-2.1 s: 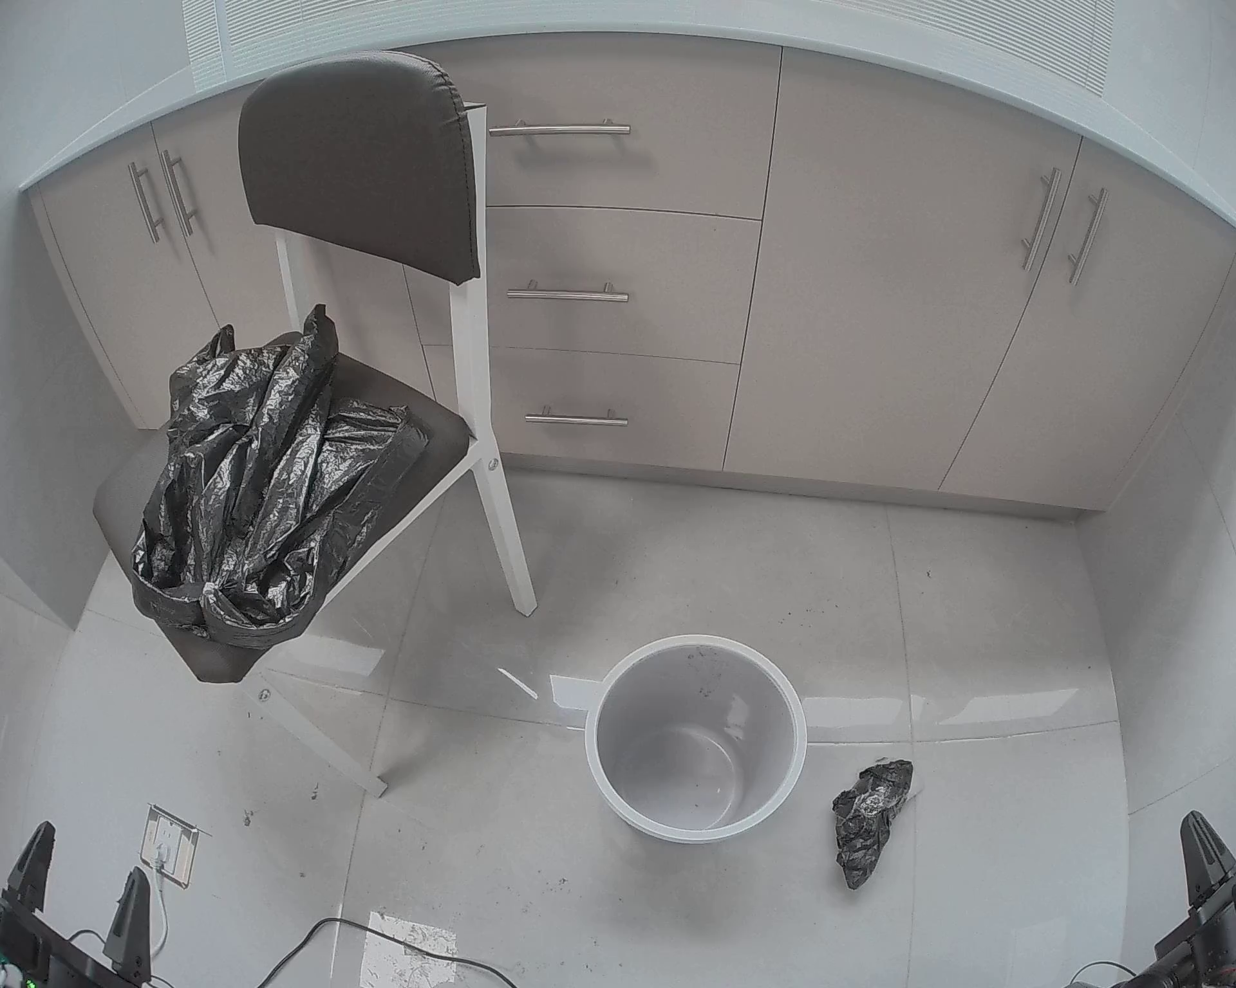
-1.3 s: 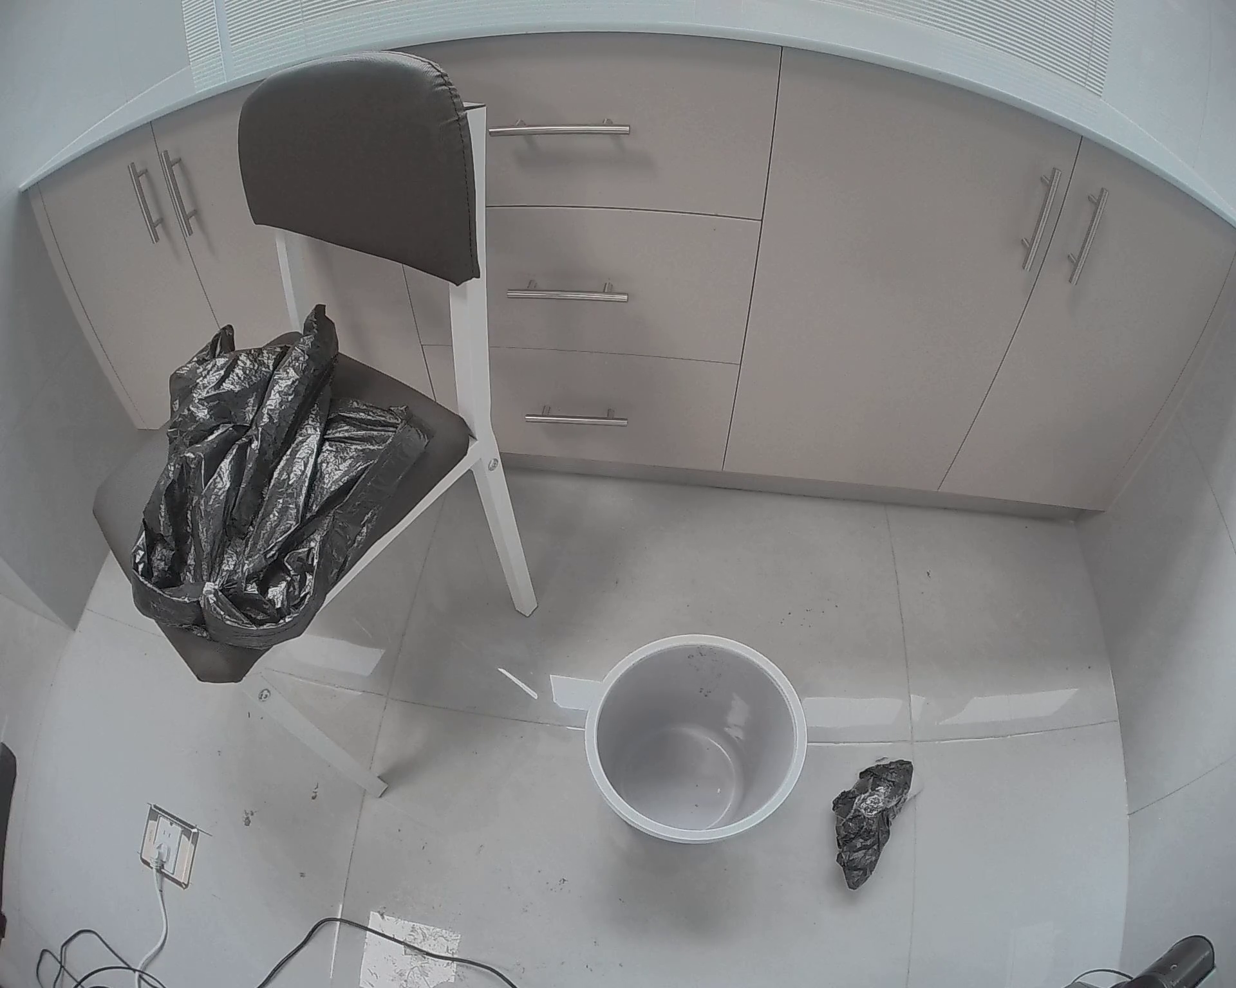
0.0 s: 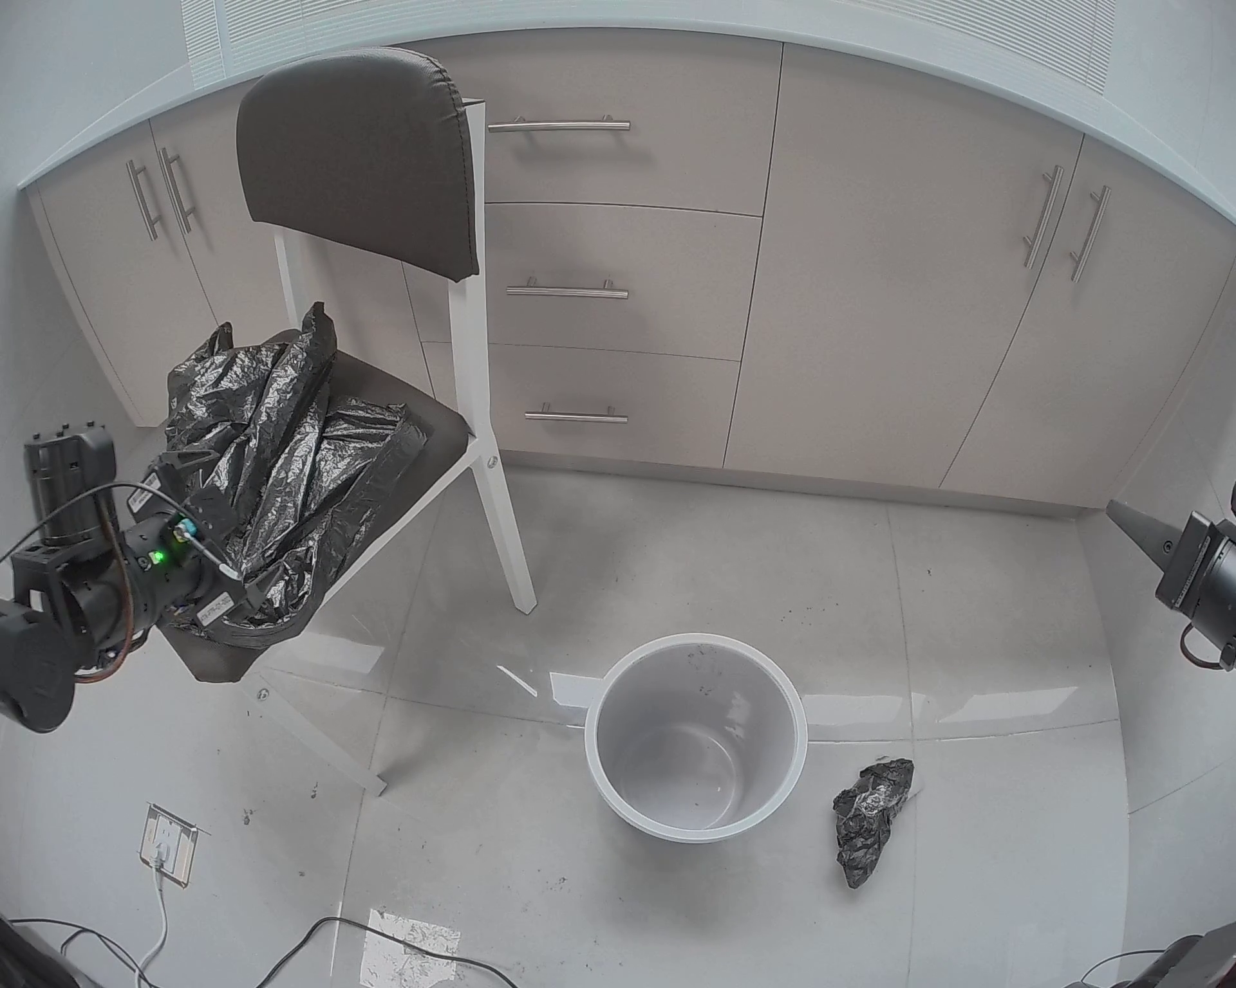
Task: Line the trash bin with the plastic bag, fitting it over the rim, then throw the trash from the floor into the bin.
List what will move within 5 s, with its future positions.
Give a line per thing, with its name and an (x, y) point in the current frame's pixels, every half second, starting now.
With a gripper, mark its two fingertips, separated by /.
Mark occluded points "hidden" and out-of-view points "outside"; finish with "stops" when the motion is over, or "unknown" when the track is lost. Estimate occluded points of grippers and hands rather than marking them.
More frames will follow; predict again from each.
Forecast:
black plastic bag: (266, 486) (266, 486) (266, 486) (266, 486) (266, 486) (272, 477) (280, 457) (407, 562) (534, 667) (603, 722) (586, 704)
robot's left gripper: (214, 460)/(276, 561) (240, 500)/(294, 597) (237, 553)/(294, 661) (248, 562)/(302, 663) (256, 561)/(308, 654) (279, 594)/(281, 598) (295, 555)/(299, 558) (358, 471)/(361, 469) (545, 492)/(544, 485) (597, 549)/(596, 542) (602, 557)/(601, 550)
robot's right gripper: (1113, 500)/(1115, 502) (1088, 523)/(1090, 525) (1077, 534)/(1080, 535) (1074, 539)/(1076, 540) (1075, 538)/(1077, 539) (1076, 538)/(1078, 540) (1073, 541)/(1075, 542) (1049, 567)/(1052, 568) (903, 627)/(906, 626) (729, 742)/(786, 712) (694, 828)/(776, 771)

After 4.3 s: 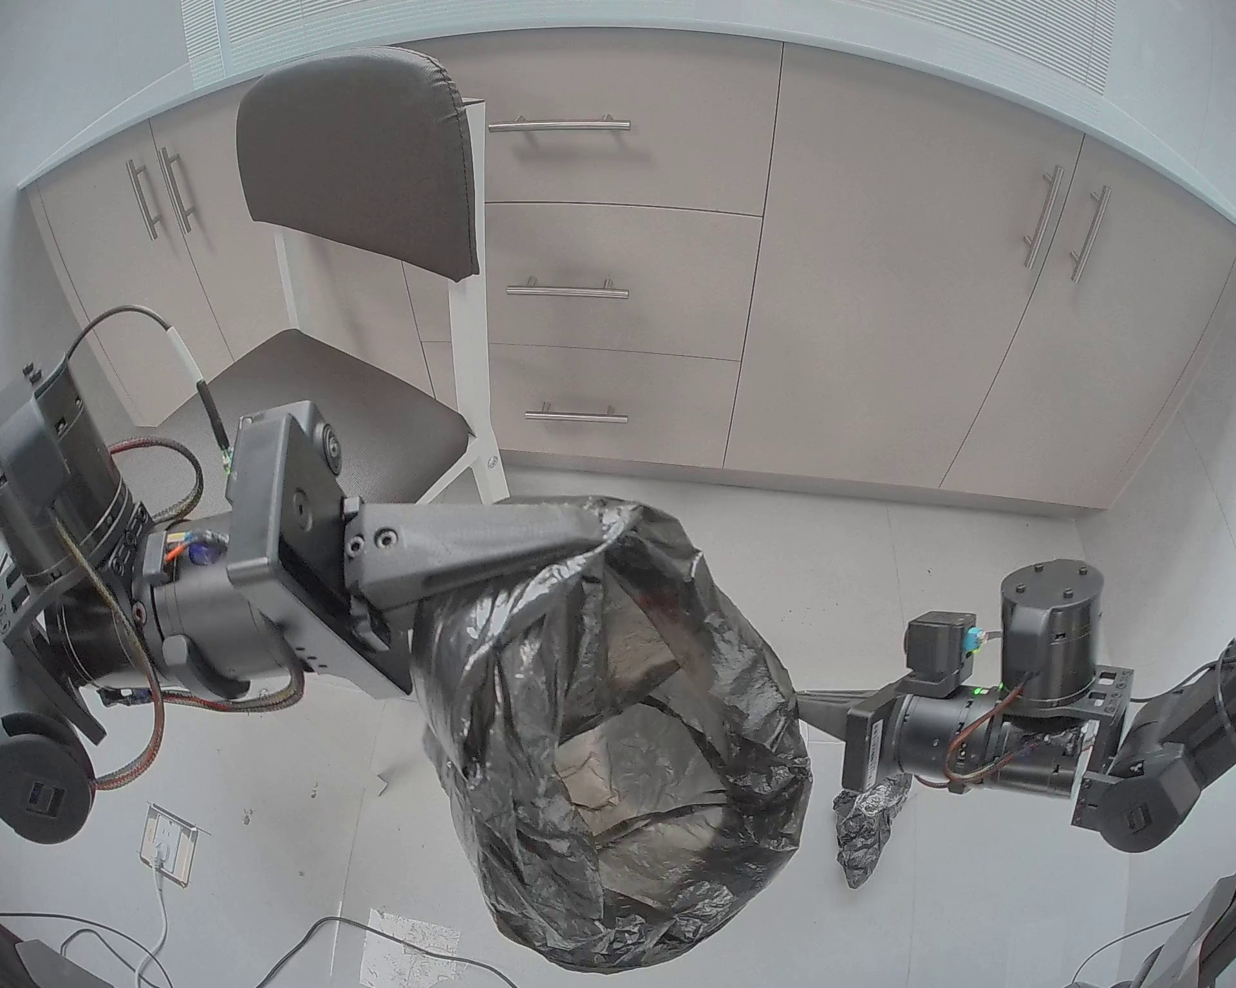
black plastic bag: (610, 729) (593, 711) (575, 692) (589, 686) (624, 688) (659, 690) (758, 717) (801, 753) (788, 770) (763, 761) (734, 763)
robot's left gripper: (586, 532)/(585, 525) (602, 557)/(602, 551) (601, 558)/(601, 552) (608, 568)/(607, 561) (627, 586)/(627, 581) (717, 557)/(717, 551) (852, 681)/(853, 677) (865, 715)/(867, 712) (825, 729)/(827, 726) (762, 700)/(763, 697) (737, 700)/(738, 697)
robot's right gripper: (790, 697)/(796, 694) (712, 788)/(794, 740) (661, 794)/(748, 741) (634, 714)/(724, 671) (672, 684)/(676, 682) (732, 722)/(737, 720) (845, 723)/(849, 721) (861, 741)/(864, 739) (850, 772)/(853, 770) (822, 751)/(826, 750) (793, 763)/(796, 762)

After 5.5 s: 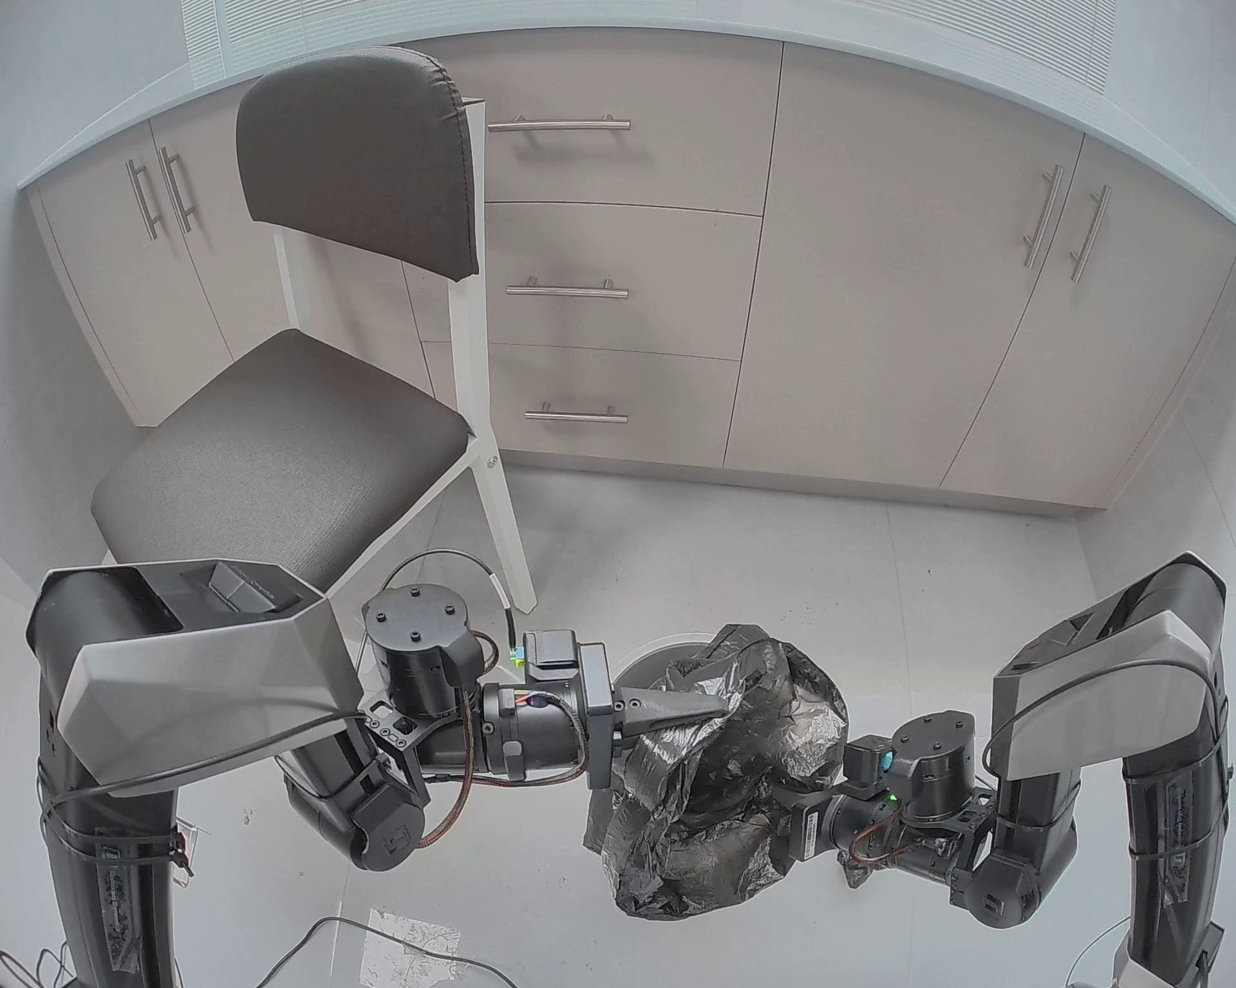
black plastic bag: (717, 772) (713, 756) (706, 760) (700, 761) (702, 754) (705, 746) (706, 741) (704, 743) stops
robot's left gripper: (721, 708)/(722, 705) (687, 669)/(688, 667) (661, 683)/(663, 681) (628, 660)/(632, 660) (628, 654)/(632, 655) (626, 656)/(630, 657) (609, 651)/(613, 652) (611, 652)/(615, 653) (606, 655)/(610, 655) (564, 646)/(650, 661) (523, 645)/(612, 665)
robot's right gripper: (776, 784)/(779, 783) (791, 751)/(795, 750) (793, 751)/(797, 750) (803, 731)/(807, 730) (827, 701)/(831, 700) (814, 682)/(819, 680) (770, 687)/(846, 665) (762, 670)/(840, 648) stops

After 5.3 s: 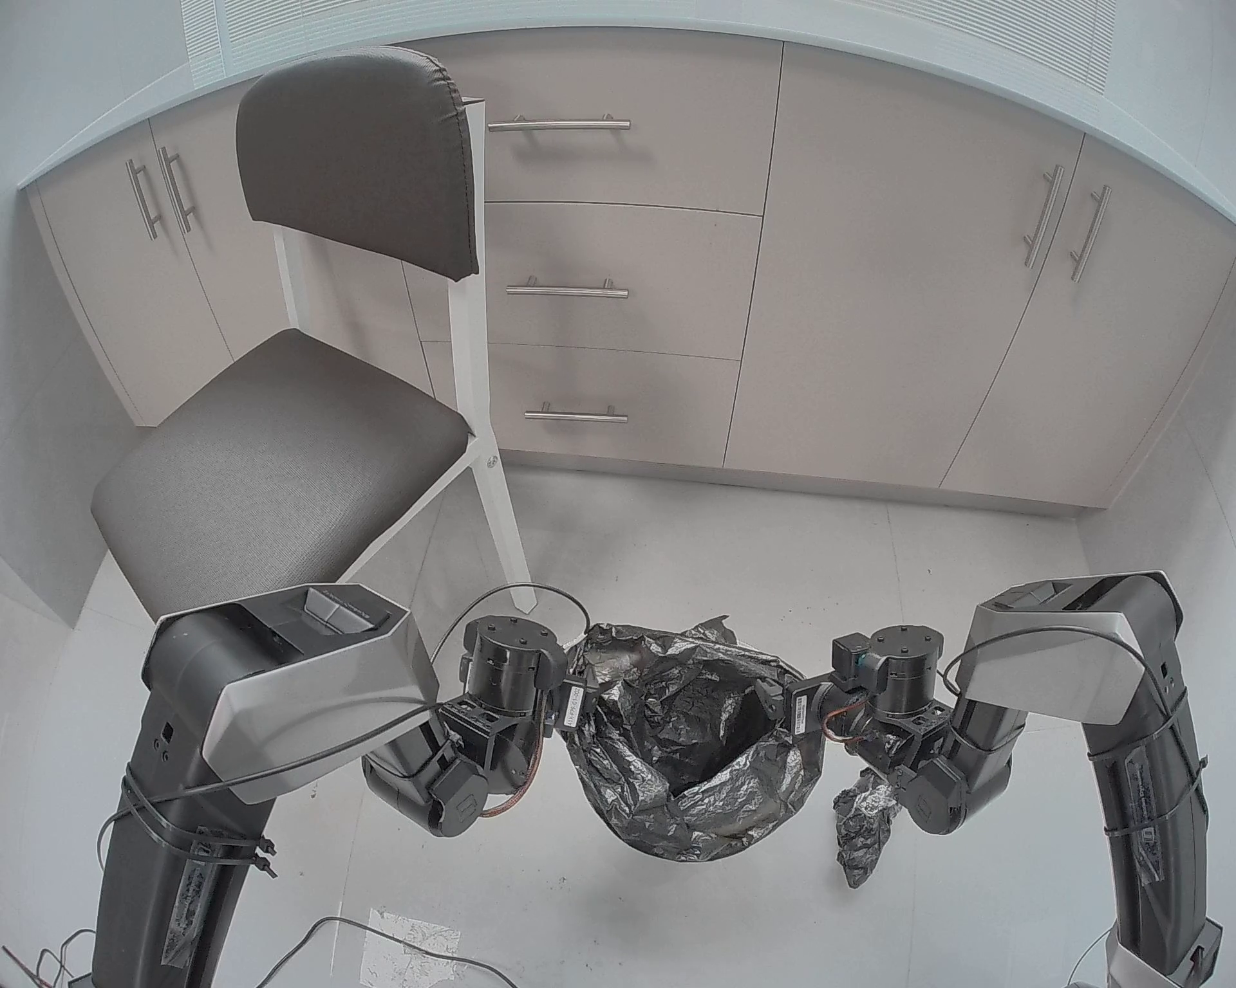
robot's right gripper: (758, 671)/(836, 648) (754, 671)/(831, 649) (739, 674)/(818, 650) (695, 674)/(774, 641) (689, 633)/(766, 603) (703, 608)/(778, 582) (709, 611)/(783, 586) (719, 636)/(797, 606) (765, 638)/(842, 614) (779, 616)/(855, 597) (775, 622)/(847, 604)

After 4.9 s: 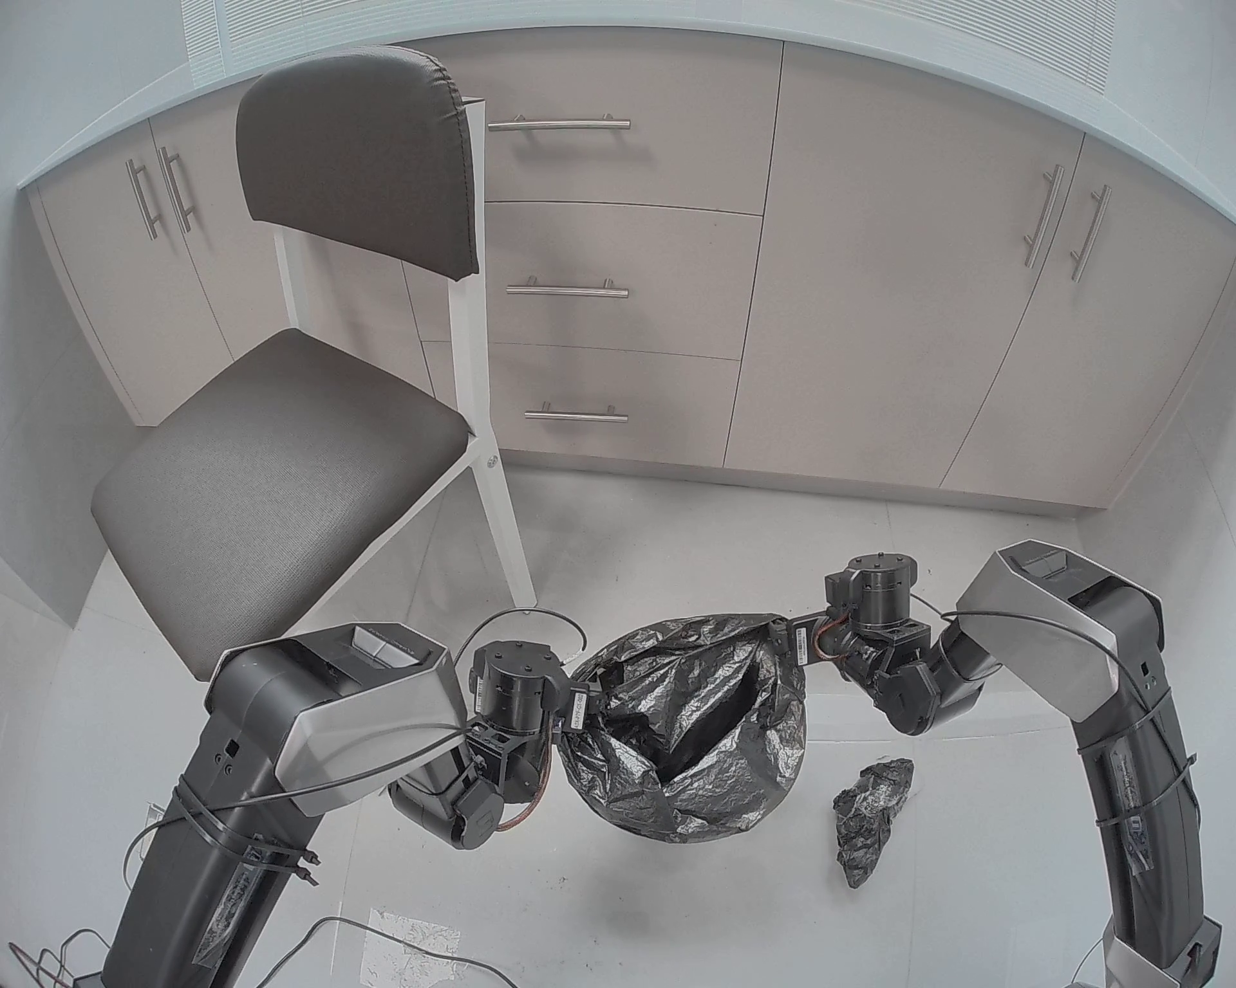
robot's left gripper: (502, 653)/(589, 667) (502, 652)/(589, 665) (514, 628)/(602, 637) (530, 631)/(618, 643) (535, 625)/(624, 637) (543, 623)/(633, 641) (543, 622)/(635, 641) (555, 631)/(643, 655) (540, 624)/(624, 645) (521, 594)/(602, 610) (519, 620)/(596, 639)
robot's right gripper: (775, 617)/(848, 599) (766, 630)/(840, 610) (746, 630)/(825, 606) (746, 634)/(826, 610) (745, 637)/(825, 613) (744, 638)/(824, 614) stops

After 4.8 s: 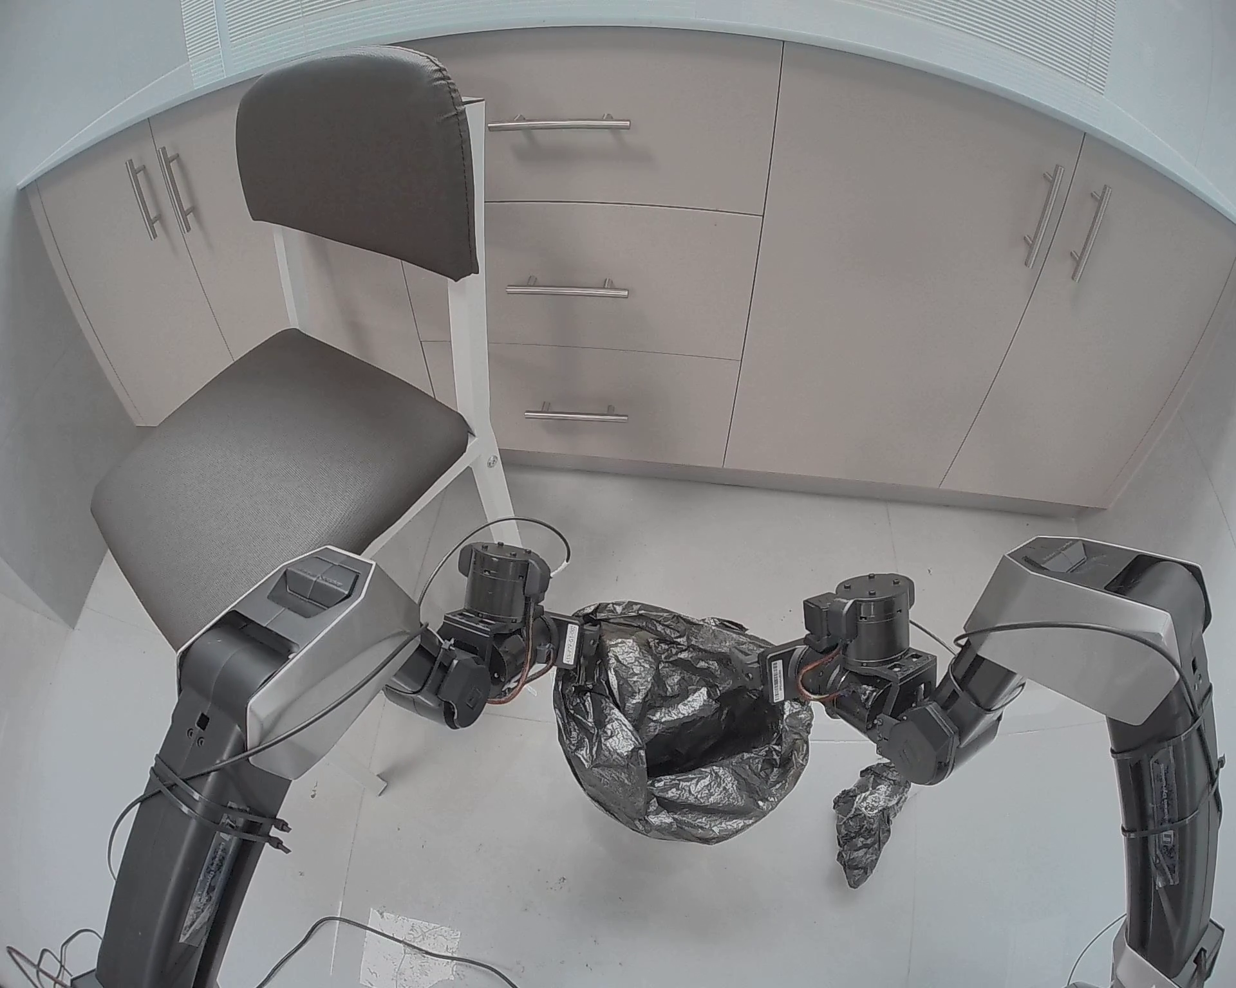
robot's left gripper: (516, 607)/(595, 623) (525, 657)/(600, 679) (524, 649)/(602, 663) (502, 680)/(584, 706) (478, 669)/(560, 694) (474, 683)/(551, 718) (486, 676)/(561, 712) (492, 688)/(565, 723) (516, 683)/(594, 714) stops
robot's right gripper: (736, 644)/(817, 620) (737, 640)/(817, 616) (739, 642)/(819, 618) (736, 635)/(818, 612) (736, 642)/(817, 619) (733, 644)/(815, 621) (711, 654)/(792, 628) (687, 662)/(767, 630) (681, 667)/(756, 630) (685, 637)/(760, 603) (698, 611)/(771, 582)

